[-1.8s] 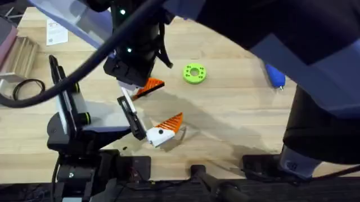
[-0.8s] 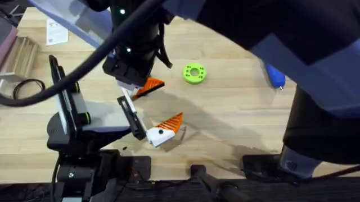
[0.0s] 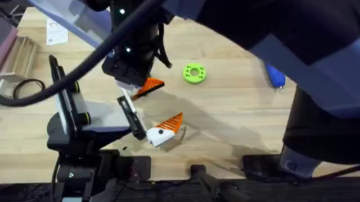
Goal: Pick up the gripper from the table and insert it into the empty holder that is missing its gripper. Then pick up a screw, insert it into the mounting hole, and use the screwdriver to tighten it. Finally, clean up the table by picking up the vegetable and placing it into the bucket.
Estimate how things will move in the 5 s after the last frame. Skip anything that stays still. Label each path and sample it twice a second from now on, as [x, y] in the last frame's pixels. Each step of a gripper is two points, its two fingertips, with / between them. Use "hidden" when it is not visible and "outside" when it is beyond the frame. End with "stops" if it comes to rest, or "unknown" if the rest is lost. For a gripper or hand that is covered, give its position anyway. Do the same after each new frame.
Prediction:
robot's right gripper: [133, 80]/[133, 80] [133, 80]/[133, 80] [133, 81]/[133, 81] [135, 82]/[135, 82] [136, 83]/[136, 83] [135, 84]/[135, 84] [132, 95]/[142, 73] [132, 82]/[150, 56] [145, 69]/[168, 47] [207, 56]/[235, 47] [263, 43]/[294, 47]

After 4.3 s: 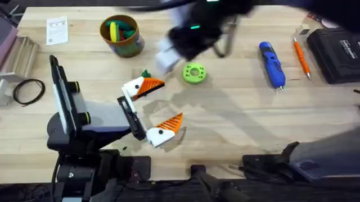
blue electric screwdriver: [272, 65] [272, 65] [272, 65] [272, 65] [272, 65] [272, 65] [272, 65] [272, 65] [272, 65] [273, 64] [273, 54]
small black screw: [137, 86] [137, 86] [137, 86] [139, 89] [145, 102] stops
robot's left gripper: [166, 86]/[183, 113] [166, 86]/[183, 113] [166, 86]/[183, 113] [169, 90]/[180, 108] [174, 99]/[174, 99] stops
robot's right gripper: [168, 66]/[193, 49] [248, 49]/[279, 49] [268, 41]/[299, 47] [268, 39]/[299, 45] [275, 45]/[304, 51] [264, 52]/[288, 52] [258, 57]/[281, 55] [259, 62]/[281, 61] [260, 62]/[279, 60] [270, 61]/[270, 61] [269, 49]/[269, 49]

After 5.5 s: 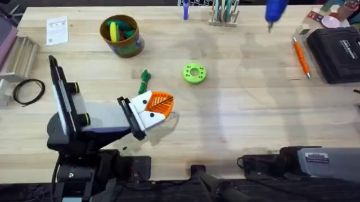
blue electric screwdriver: [276, 3] [241, 1] [228, 8] [216, 16] [194, 24] [172, 32] [150, 40] [143, 43] [136, 47] [132, 47] [129, 47]
robot's right gripper: outside outside outside outside outside [122, 9]/[122, 9] [137, 28]/[137, 28] [134, 32]/[134, 32] [123, 48]/[123, 48] [120, 51]/[120, 51] [117, 49]/[117, 49]

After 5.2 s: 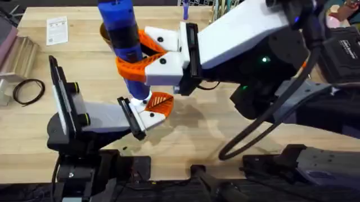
robot's right gripper: [115, 49]/[115, 49] [113, 47]/[113, 47] [114, 55]/[114, 55] [116, 52]/[116, 52] [116, 52]/[116, 52] [116, 54]/[116, 54] [116, 55]/[116, 55] stops

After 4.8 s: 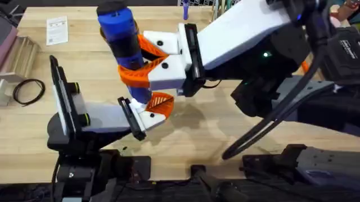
blue electric screwdriver: [126, 53] [122, 47] [165, 51] [209, 54] [244, 59] [246, 70] stops
small black screw: hidden [145, 102] [145, 102] [145, 102] [145, 102] [145, 102] [144, 100] [137, 88] [116, 77] [84, 62] hidden
robot's left gripper: [174, 99]/[174, 99] [174, 99]/[174, 99] [174, 99]/[174, 99] [174, 99]/[174, 99] [174, 99]/[174, 99] [174, 99]/[174, 99] [171, 94]/[178, 105] [166, 86]/[183, 113] [145, 68]/[170, 86] [113, 53]/[147, 63] [108, 47]/[140, 53]
robot's right gripper: [116, 57]/[116, 57] [111, 52]/[111, 52] [98, 8]/[98, 8] [198, 24]/[198, 24] [233, 59]/[233, 59] [237, 71]/[237, 71] [239, 75]/[240, 53] [229, 45]/[245, 13] [244, 48]/[272, 18] [238, 57]/[268, 37] [238, 58]/[267, 39]

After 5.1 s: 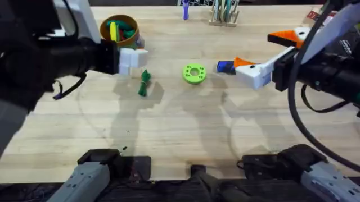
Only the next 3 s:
green toy vegetable: [145, 83] [145, 83] [144, 83] [137, 67] [124, 34] [120, 24] [124, 29]
robot's left gripper: [110, 46]/[141, 51] [121, 70]/[149, 71] [134, 85]/[154, 85] [145, 81]/[145, 81] [115, 16]/[115, 16] [124, 19]/[129, 19] [99, 24]/[131, 23]

